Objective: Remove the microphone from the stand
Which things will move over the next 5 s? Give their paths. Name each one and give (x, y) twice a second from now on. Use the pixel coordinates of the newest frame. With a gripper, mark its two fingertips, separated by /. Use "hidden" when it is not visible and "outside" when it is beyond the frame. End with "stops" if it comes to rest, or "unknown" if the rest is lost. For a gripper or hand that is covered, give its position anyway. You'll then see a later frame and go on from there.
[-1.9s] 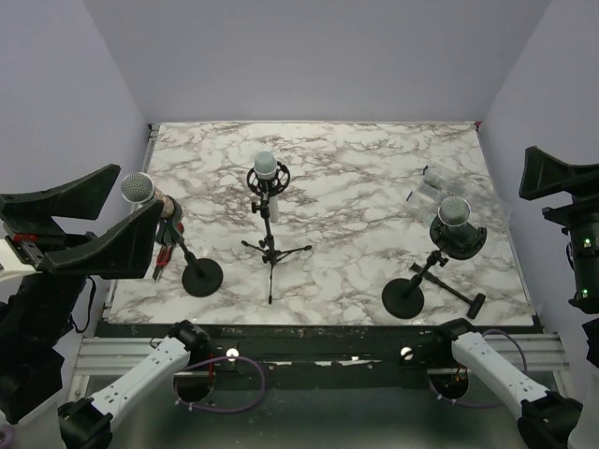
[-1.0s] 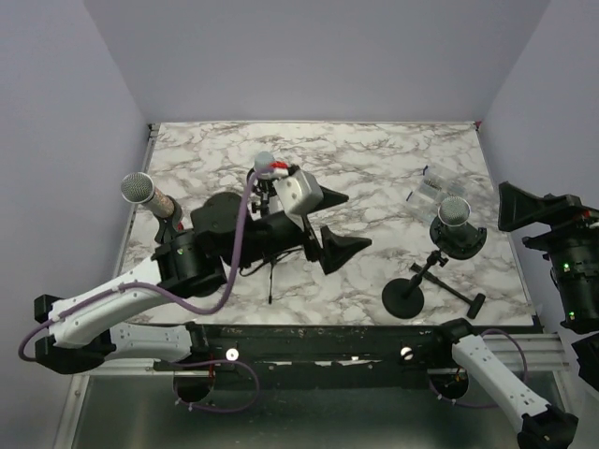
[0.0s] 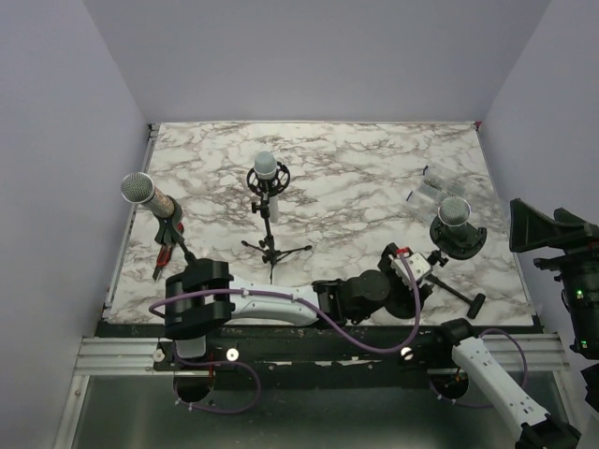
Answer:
silver microphone: (452, 221) (451, 220) (435, 225) (411, 225) (386, 217) (381, 213) (378, 210) (377, 210) (379, 208) (393, 190) (434, 121)
black round-base stand with ring mount: (432, 265) (431, 264) (410, 257) (385, 254) (369, 250) (366, 248) stops
robot's left gripper: (413, 259)/(432, 283) (427, 257)/(432, 263) (410, 253)/(411, 254) (386, 252)/(387, 252) (366, 247)/(367, 248) (365, 247)/(366, 247) (364, 247)/(366, 248) (364, 247)/(366, 248) (365, 247)/(366, 248) (365, 247)/(366, 248) (348, 249)/(373, 266)
robot's right gripper: (516, 197)/(557, 206) (512, 203)/(552, 211) (497, 203)/(538, 212) (466, 206)/(506, 211) (413, 220)/(447, 216) (394, 231)/(423, 215) (387, 225)/(412, 192) (374, 218)/(393, 183) (372, 215)/(383, 190) (380, 202)/(387, 185) (446, 105)/(460, 101)

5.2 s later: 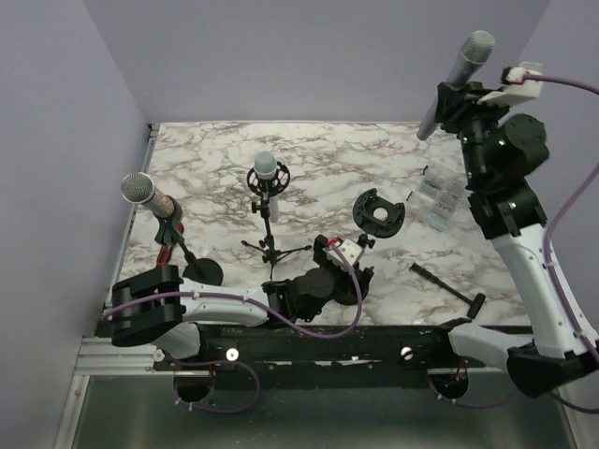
silver microphone: (457, 83) (417, 116) (395, 139) (389, 149) (386, 155) stops
robot's left gripper: (343, 245)/(372, 266) (339, 248)/(365, 275) (327, 247)/(347, 285) (302, 219)/(321, 265) (298, 214)/(318, 262) (294, 217)/(314, 264) (303, 223)/(325, 264) (327, 229)/(352, 263) (348, 228)/(366, 242) (346, 249)/(364, 250) (347, 238)/(366, 233)
robot's right gripper: (442, 84)/(457, 86) (419, 105)/(431, 105) (389, 136)/(399, 136) (382, 155)/(391, 154) (379, 157)/(392, 157) (374, 146)/(401, 146) (395, 109)/(428, 118) (405, 186)/(434, 201) (396, 235)/(421, 251) (379, 260)/(394, 265) (376, 257)/(382, 258)

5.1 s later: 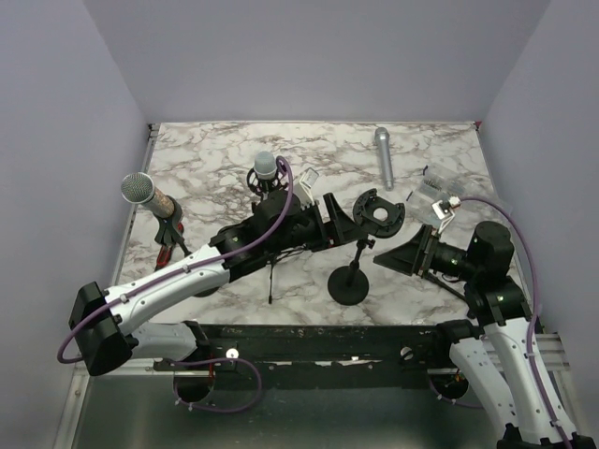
black round-base stand with ring mount: (364, 248) (364, 248) (361, 249) (354, 254) stops
robot's left gripper: (348, 237)/(366, 232) (351, 241)/(368, 236) (353, 240)/(367, 236) (349, 251)/(363, 248) (344, 258)/(361, 255) (346, 249)/(367, 256) (348, 238)/(364, 255) (312, 218)/(332, 244) (262, 206)/(293, 228) (237, 213)/(269, 229) (235, 231)/(266, 244)
robot's right gripper: (376, 257)/(382, 258) (375, 259)/(382, 258) (375, 258)/(383, 258) (374, 260)/(383, 259) (374, 257)/(387, 262) (371, 268)/(383, 274) (346, 278)/(368, 277) (340, 261)/(368, 257) (358, 237)/(388, 235) (298, 189)/(334, 178) (251, 175)/(282, 158)

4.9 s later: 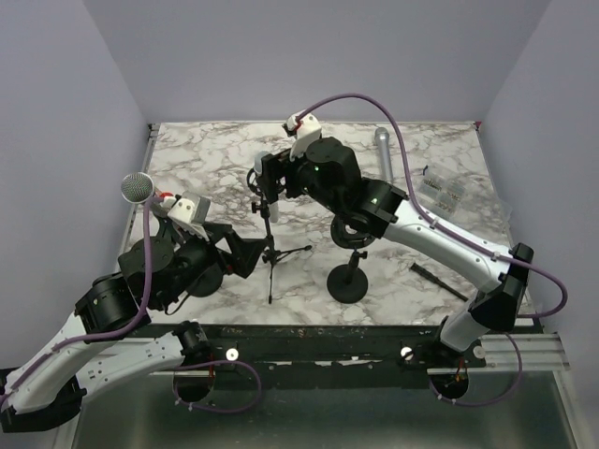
white microphone: (269, 184) (269, 184) (267, 174) (278, 129) (335, 78) hidden (371, 157) (365, 168) (367, 165) stops
robot's left gripper: (235, 226)/(267, 240) (237, 234)/(268, 246) (237, 236)/(268, 248) (241, 236)/(271, 248) (241, 237)/(271, 249) (247, 236)/(278, 249) (250, 235)/(282, 248) (252, 234)/(283, 245) (253, 239)/(284, 247) (255, 241)/(284, 247) (251, 241)/(279, 250)
robot's right gripper: (257, 179)/(289, 162) (247, 175)/(272, 161) (251, 165)/(268, 155) (252, 112)/(273, 102) (356, 44)/(382, 45) (383, 62)/(404, 60) (358, 136)/(373, 134) (351, 142)/(366, 140) (352, 137)/(366, 137) (355, 140)/(370, 139) (349, 129)/(377, 128)

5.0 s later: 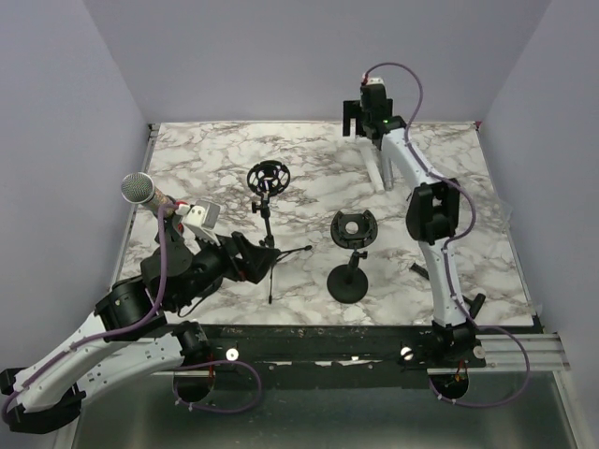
black tripod stand with shock mount: (270, 224) (270, 224) (270, 224) (270, 224) (270, 224) (270, 224) (275, 223) (287, 221) (291, 219) stops
glittery microphone with mesh head: (150, 195) (150, 195) (150, 195) (150, 195) (131, 202) (143, 199) stops
robot's left gripper: (251, 242)/(279, 250) (260, 231)/(291, 241) (257, 266)/(279, 274) (260, 267)/(279, 263) (265, 265)/(272, 259) (269, 263)/(277, 254) (277, 263)/(284, 256) (284, 256)/(290, 251) (288, 244)/(291, 240) (288, 242)/(290, 238) (292, 237)/(293, 236)
robot's right gripper: (349, 128)/(378, 127) (336, 152)/(365, 154) (290, 237)/(309, 222) (271, 247)/(287, 233) (263, 229)/(274, 220) (260, 227)/(268, 219) (266, 224)/(267, 223) (283, 221)/(284, 220) stops

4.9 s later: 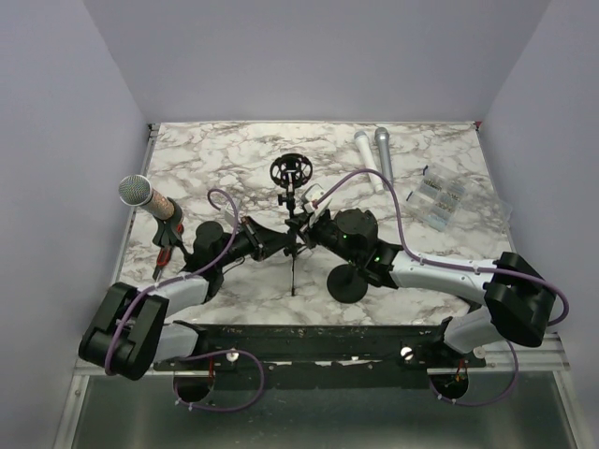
robot's left gripper: (292, 237)/(292, 237) (290, 236)/(290, 234) (288, 235)/(293, 226) (281, 238)/(292, 236) (287, 232)/(292, 232) (290, 233)/(292, 233) (293, 231)/(293, 229) (291, 242)/(293, 228) (294, 261)/(303, 254) (290, 271)/(301, 270) (298, 269)/(307, 275)
robot's right gripper: (287, 220)/(288, 219) (285, 219)/(286, 218) (286, 217)/(286, 216) (285, 217)/(286, 216) (285, 217)/(286, 216) (283, 216)/(284, 215) (284, 215)/(285, 214) (284, 215)/(285, 214) (284, 216)/(287, 213) (291, 231)/(304, 217) (287, 222)/(305, 205)

